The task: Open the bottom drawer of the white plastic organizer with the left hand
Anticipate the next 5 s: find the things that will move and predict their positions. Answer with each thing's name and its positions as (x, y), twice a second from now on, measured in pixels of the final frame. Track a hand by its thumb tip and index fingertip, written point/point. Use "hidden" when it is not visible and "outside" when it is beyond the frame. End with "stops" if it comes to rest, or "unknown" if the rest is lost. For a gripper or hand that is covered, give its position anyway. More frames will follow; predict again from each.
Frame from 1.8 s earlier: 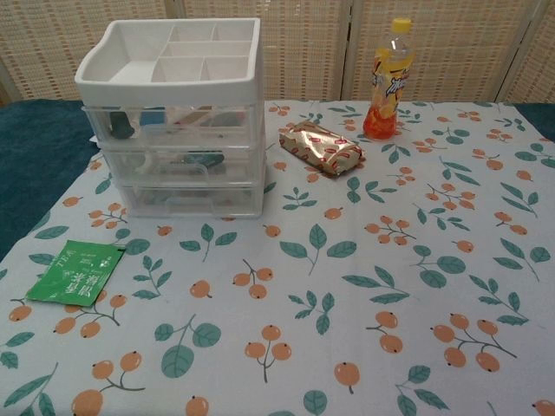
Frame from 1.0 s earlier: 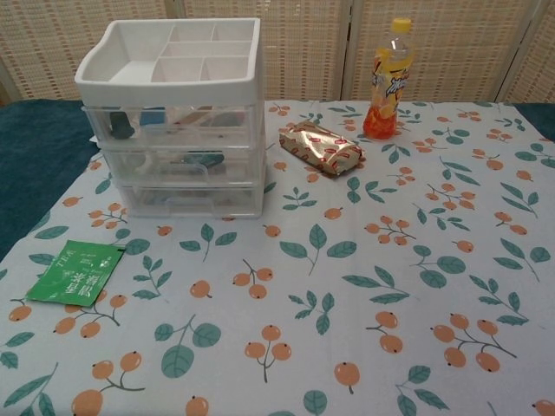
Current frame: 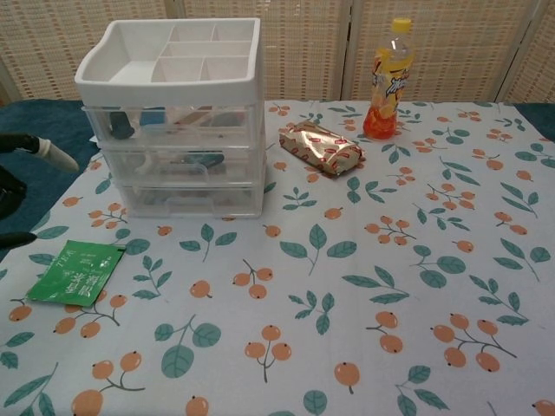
clear plastic drawer: (184, 151) (184, 151) (184, 151) (184, 151) (184, 151) (185, 151) (186, 150) (186, 149) (186, 150) (186, 157) (185, 163)
silver bead chain: (176, 163) (176, 163) (176, 163) (176, 163) (176, 163) (177, 162) (179, 161) (179, 160) (179, 162) (177, 170) (173, 178)
five-fingered robot hand: (36, 237)/(77, 168) (148, 248)/(177, 187) (173, 234)/(182, 184) (195, 221)/(188, 181) (206, 212)/(196, 178) (214, 203)/(204, 172) (217, 196)/(209, 171) (217, 190)/(210, 171) (216, 191)/(211, 172) (214, 202)/(209, 182) (206, 211)/(203, 188)

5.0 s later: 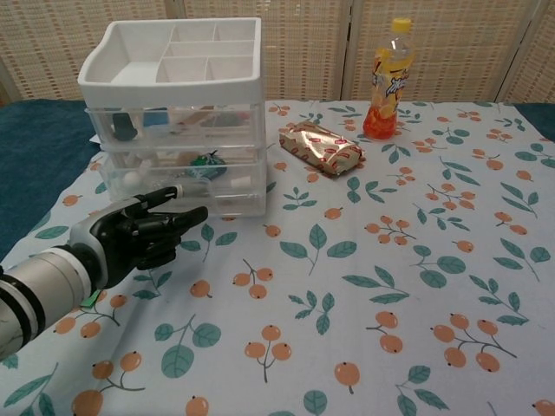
clear plastic drawer: (185, 163) (185, 163) (185, 163) (185, 163) (184, 168) (182, 182) (181, 192) stops
green toy tank: (207, 167) (207, 167) (207, 167) (207, 167) (209, 172) (208, 187) (206, 198) stops
silver bead chain: (173, 178) (173, 178) (173, 178) (173, 178) (172, 185) (171, 199) (169, 211) stops
five-fingered robot hand: (206, 211)/(203, 188) (178, 220)/(185, 186) (158, 222)/(172, 179) (166, 206)/(179, 159) (179, 214)/(190, 176) (174, 230)/(190, 194) (165, 241)/(189, 201) (152, 225)/(184, 181) (154, 187)/(187, 151) (170, 184)/(204, 155) (177, 203)/(216, 176)

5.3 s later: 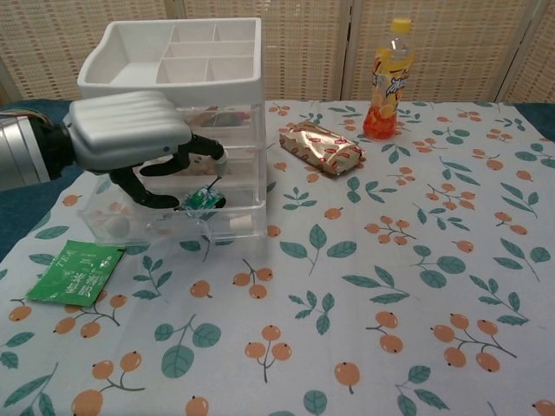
green toy tank: (205, 201) (205, 201) (206, 200) (207, 198) (205, 198) (202, 196) (189, 184) (162, 164) (111, 143) (75, 146) (21, 199)
silver bead chain: (168, 215) (168, 215) (168, 215) (168, 215) (168, 216) (166, 215) (152, 207) (126, 191) (156, 198) (166, 224) (169, 224)
five-fingered robot hand: (179, 203)/(220, 175) (186, 208)/(229, 186) (192, 209)/(233, 192) (189, 208)/(231, 191) (184, 207)/(227, 189) (182, 204)/(221, 188) (169, 191)/(204, 173) (141, 173)/(176, 151) (88, 155)/(128, 135) (49, 160)/(89, 137) (2, 212)/(32, 186)

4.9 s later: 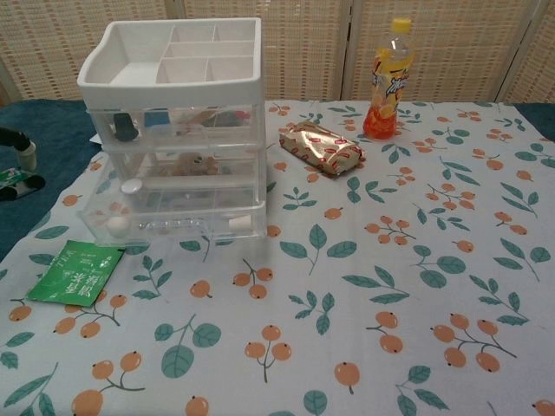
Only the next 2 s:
green toy tank: (17, 184) (35, 261) (65, 292) stops
five-fingered robot hand: (0, 196)/(29, 172) (10, 277)/(48, 244) (15, 289)/(82, 225) (0, 247)/(31, 184) outside

